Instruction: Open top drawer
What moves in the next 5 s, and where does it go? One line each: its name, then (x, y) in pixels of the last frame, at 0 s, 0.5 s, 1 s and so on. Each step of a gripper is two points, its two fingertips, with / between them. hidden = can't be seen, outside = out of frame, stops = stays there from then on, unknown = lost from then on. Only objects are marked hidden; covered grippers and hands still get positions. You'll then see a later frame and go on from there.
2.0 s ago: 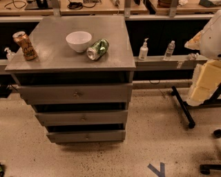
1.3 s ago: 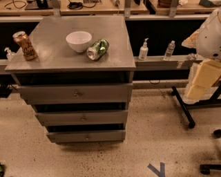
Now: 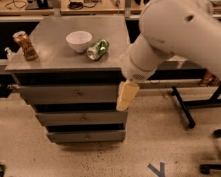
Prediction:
robot gripper with yellow fingers: (119, 58)/(121, 109) (104, 78)/(110, 125) (98, 86)/(106, 130) (97, 87)/(106, 128) (96, 88)/(107, 125) (97, 82)/(108, 117) (102, 79)/(109, 111) (102, 81)/(107, 109) (98, 82)/(107, 115) (98, 84)/(107, 118) (101, 79)/(108, 113)

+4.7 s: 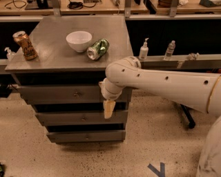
grey top drawer: (76, 88) (76, 88) (76, 88) (76, 89) (75, 91) (74, 94) (74, 96) (73, 99) (73, 100) (72, 101) (71, 104)
robot gripper with yellow fingers: (99, 83)/(107, 118) (101, 77)/(108, 111) (102, 77)/(108, 110) (102, 80)/(108, 112) (102, 85)/(108, 116) (100, 90)/(107, 122) (99, 95)/(106, 129) (99, 100)/(105, 135) (98, 102)/(104, 135) (98, 105)/(104, 138) (99, 111)/(105, 148)

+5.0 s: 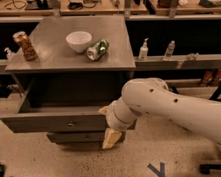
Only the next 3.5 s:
grey top drawer: (71, 104) (71, 104) (71, 104) (71, 104) (71, 104) (71, 107) (70, 111) (70, 114)
robot gripper with yellow fingers: (99, 111)/(105, 148) (100, 106)/(108, 149) (98, 105)/(107, 146) (96, 107)/(104, 142) (94, 109)/(102, 138) (94, 111)/(103, 142) (94, 113)/(105, 146) (94, 114)/(106, 149)

